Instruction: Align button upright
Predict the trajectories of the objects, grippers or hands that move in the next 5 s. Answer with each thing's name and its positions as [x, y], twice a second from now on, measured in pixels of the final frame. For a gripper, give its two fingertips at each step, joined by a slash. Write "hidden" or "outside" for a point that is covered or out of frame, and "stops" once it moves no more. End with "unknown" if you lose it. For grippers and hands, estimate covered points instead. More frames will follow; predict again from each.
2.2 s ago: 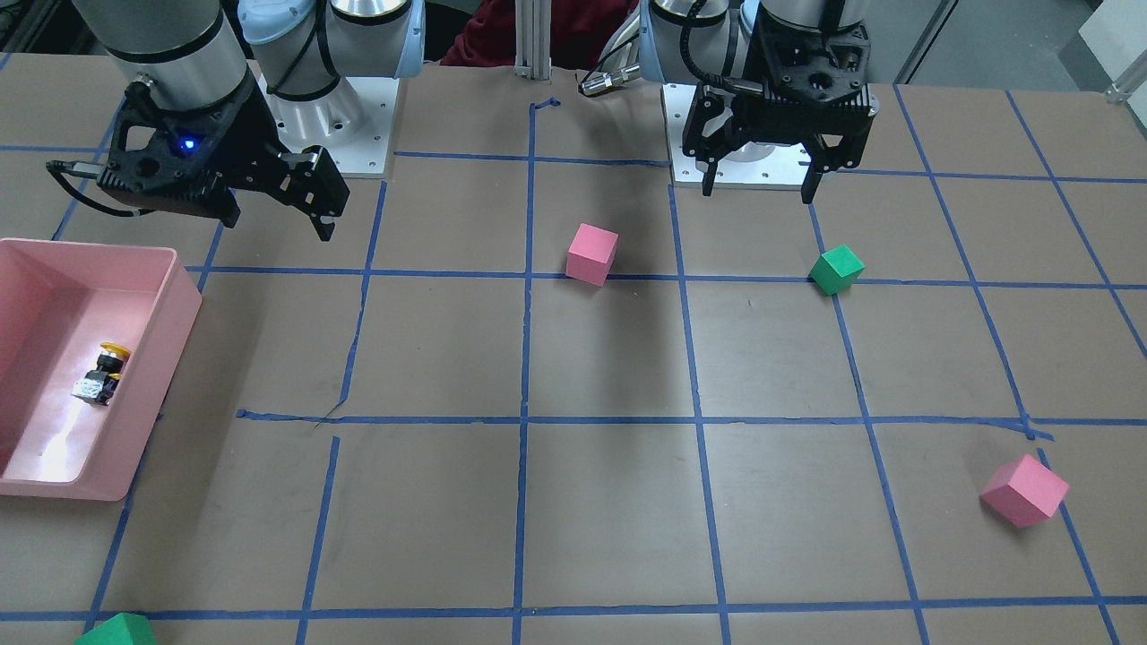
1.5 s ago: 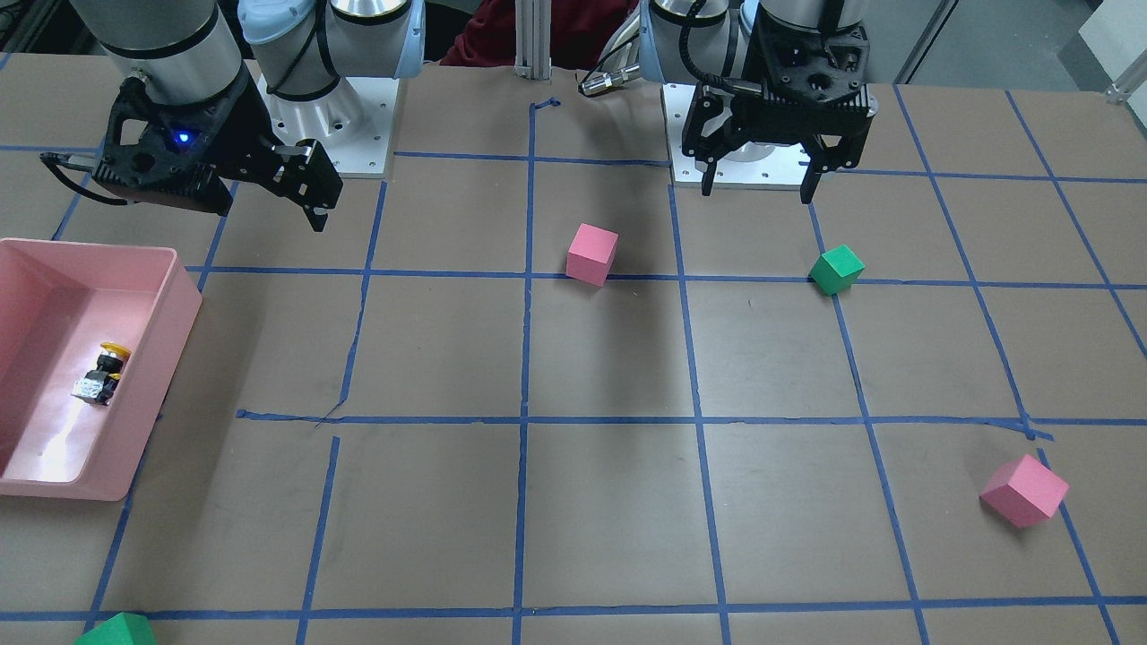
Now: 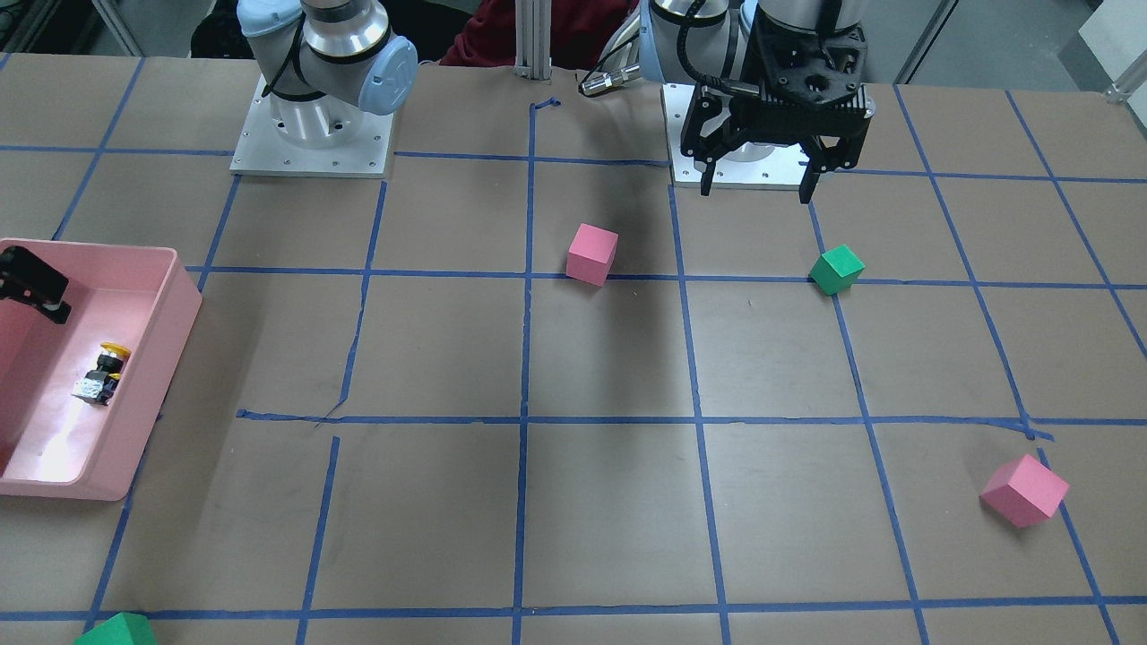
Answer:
robot's right gripper: [63, 317]/outside [71, 360]/outside [89, 381]/[19, 375] [97, 386]/[31, 379] [88, 386]/[59, 383] [45, 380]/[45, 380] [35, 362]/[32, 362] [110, 349]/[55, 344] [119, 347]/[55, 342] [118, 355]/[53, 349] [114, 356]/[78, 353]

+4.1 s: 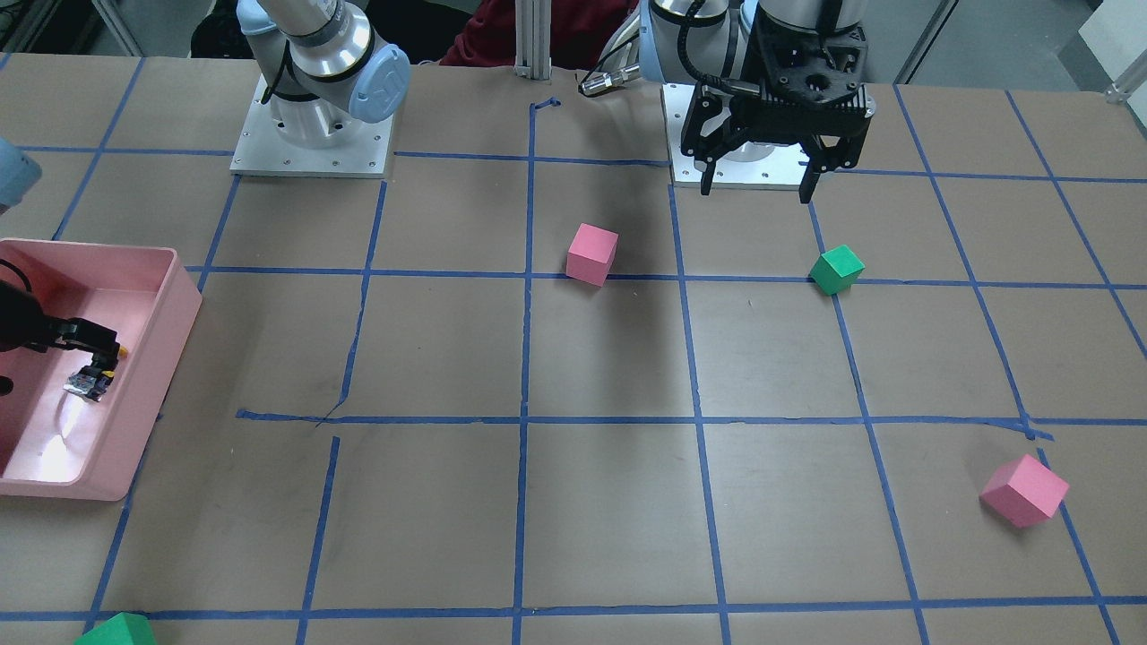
yellow-capped push button: [97, 373] [91, 373] [85, 374] [68, 373] [19, 368] [111, 392] [224, 420] [380, 451] hidden hidden hidden
robot's right gripper: [115, 351]/[50, 345] [119, 355]/[57, 350] [110, 356]/[85, 353] [95, 358]/[73, 356] [38, 352]/[13, 349] [26, 357]/outside [204, 384]/[173, 384] [406, 424]/[379, 426] [503, 438]/[479, 440] [538, 443]/[515, 445] [547, 448]/[524, 450]

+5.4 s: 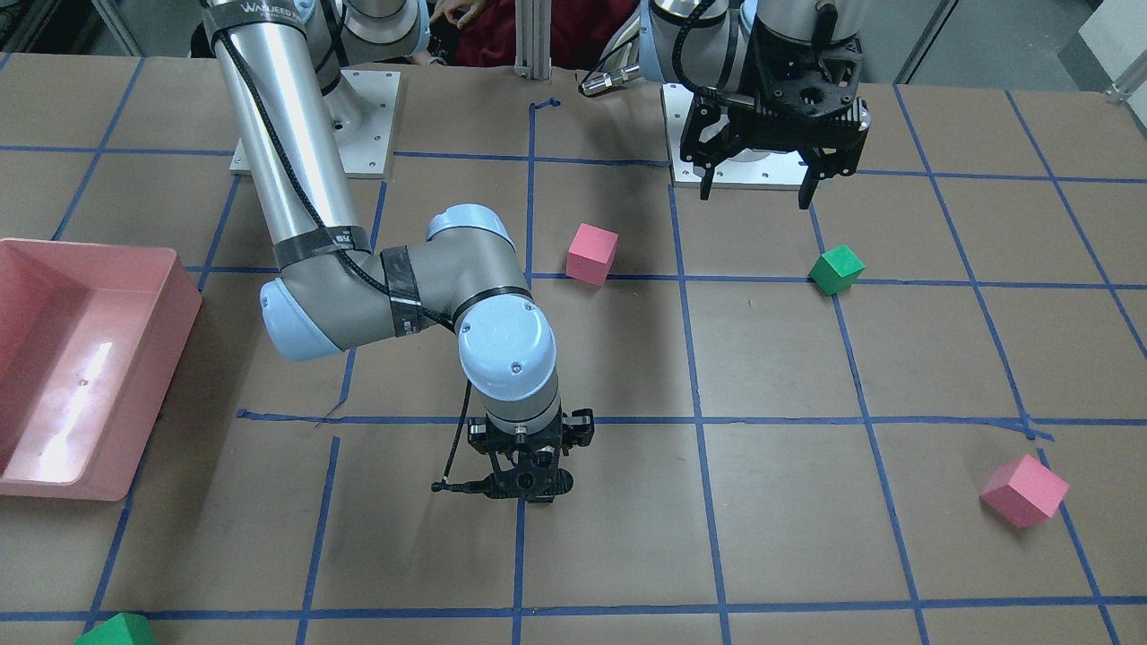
robot's left gripper: [798, 200]/[705, 196] [783, 212]/[693, 206] [731, 262]/[646, 261] [669, 341]/[590, 339] [636, 410]/[562, 405] [611, 443]/[541, 437] [593, 445]/[527, 441] [589, 447]/[527, 444] [583, 447]/[527, 443] [567, 447]/[536, 445] [561, 443]/[533, 441]
robot's right gripper: [559, 446]/[516, 449] [474, 407]/[397, 413] [345, 310]/[254, 318] [326, 245]/[232, 254] [333, 239]/[242, 248] [332, 236]/[241, 245] [328, 233]/[236, 241] [319, 232]/[225, 239] stops

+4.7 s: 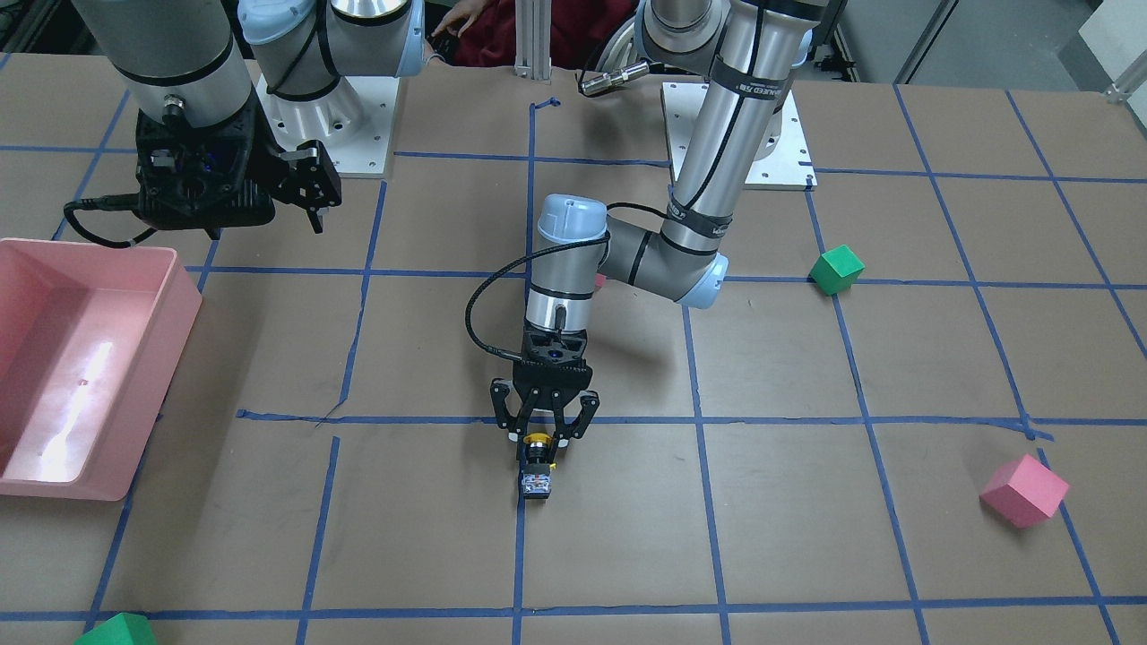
yellow-capped push button: [538, 466] [535, 438] [532, 409] [529, 399] [526, 402] [523, 400] [520, 398] [517, 396] [523, 398] [532, 401] [532, 401]
robot's left gripper: [563, 446]/[536, 444] [562, 437]/[534, 435] [556, 387]/[527, 388] [552, 351]/[524, 356] [541, 365]/[515, 374] [549, 383]/[524, 392] [544, 378]/[521, 386] [542, 372]/[519, 380] [541, 374]/[514, 383] [567, 380]/[511, 399] [627, 374]/[559, 393]

